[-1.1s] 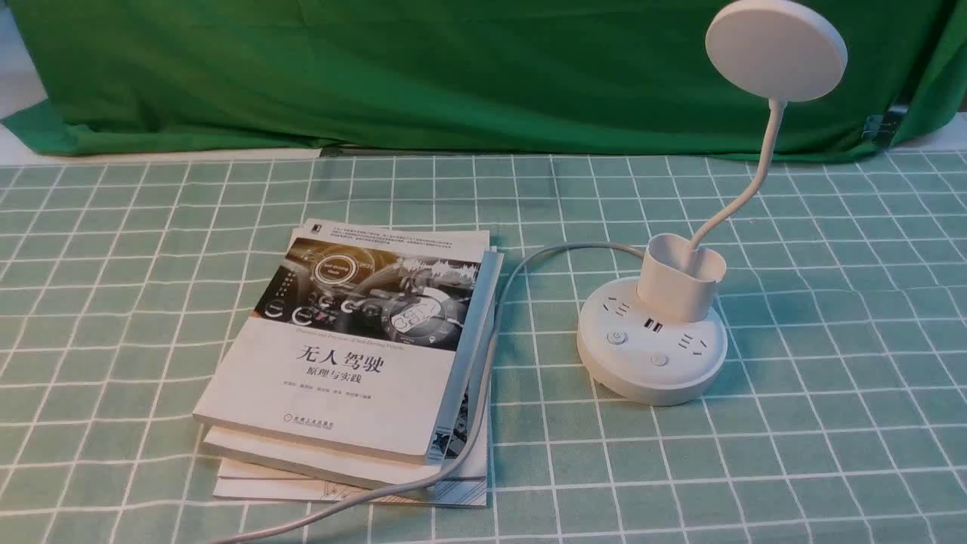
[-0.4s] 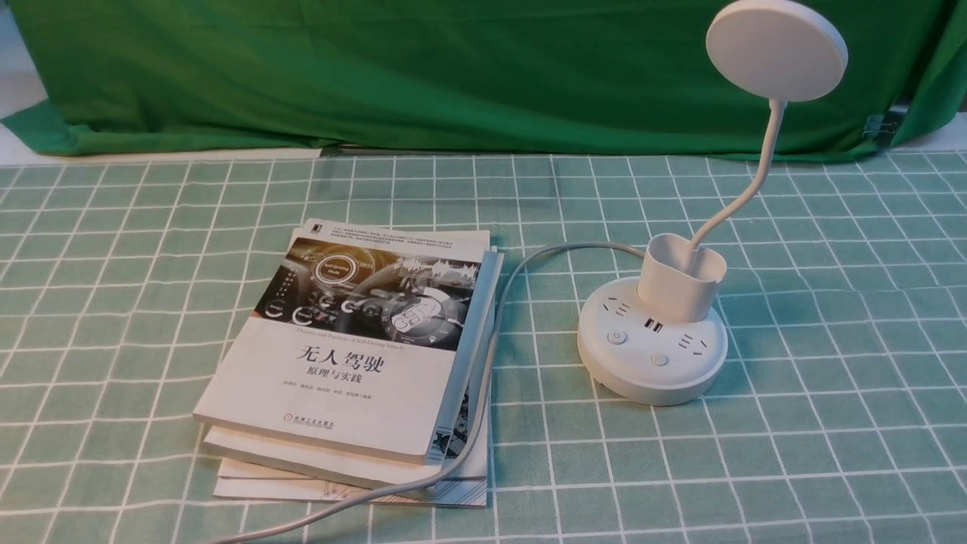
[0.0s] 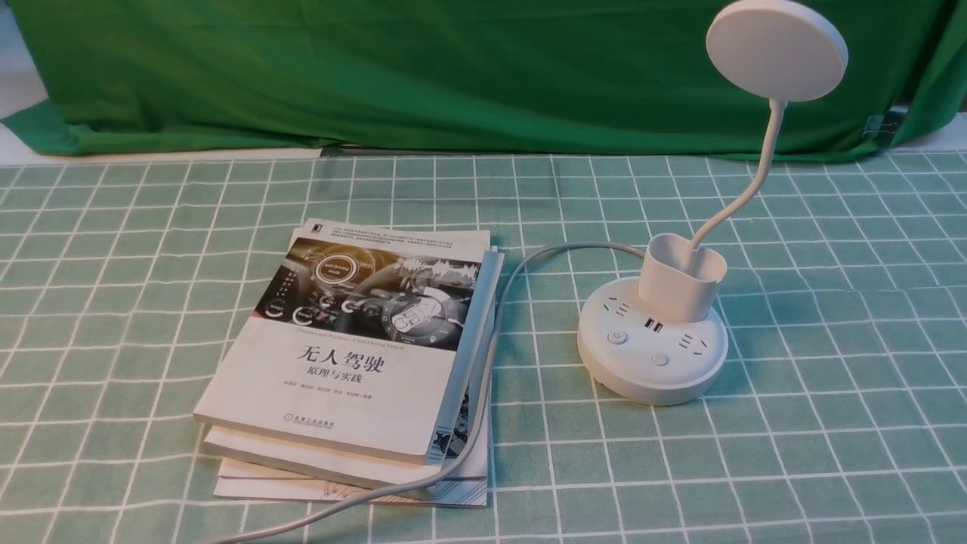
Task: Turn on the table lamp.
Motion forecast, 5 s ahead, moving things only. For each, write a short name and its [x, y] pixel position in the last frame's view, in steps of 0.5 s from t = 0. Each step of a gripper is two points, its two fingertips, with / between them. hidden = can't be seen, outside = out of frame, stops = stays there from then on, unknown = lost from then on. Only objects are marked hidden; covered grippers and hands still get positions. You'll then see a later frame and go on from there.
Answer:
robot's right gripper: outside outside outside outside [843, 338]/[847, 337] [686, 367]/[689, 366] [661, 337]/[664, 335] [654, 347]/[658, 345] [654, 351]/[657, 349] [654, 352]/[658, 350] [711, 295]/[716, 293]

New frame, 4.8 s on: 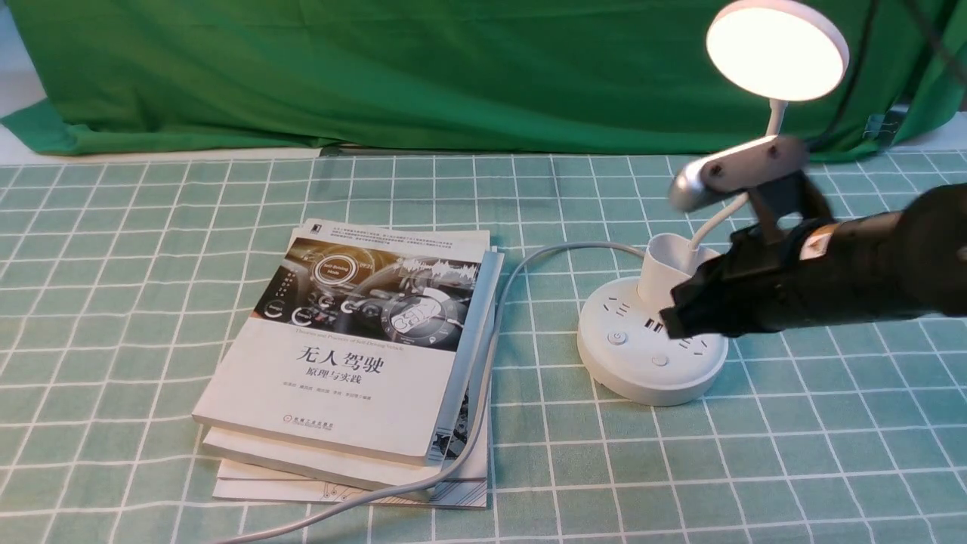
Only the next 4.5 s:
robot's right gripper: [679, 299]/[683, 297] [818, 332]/[825, 329] outside outside outside outside stops

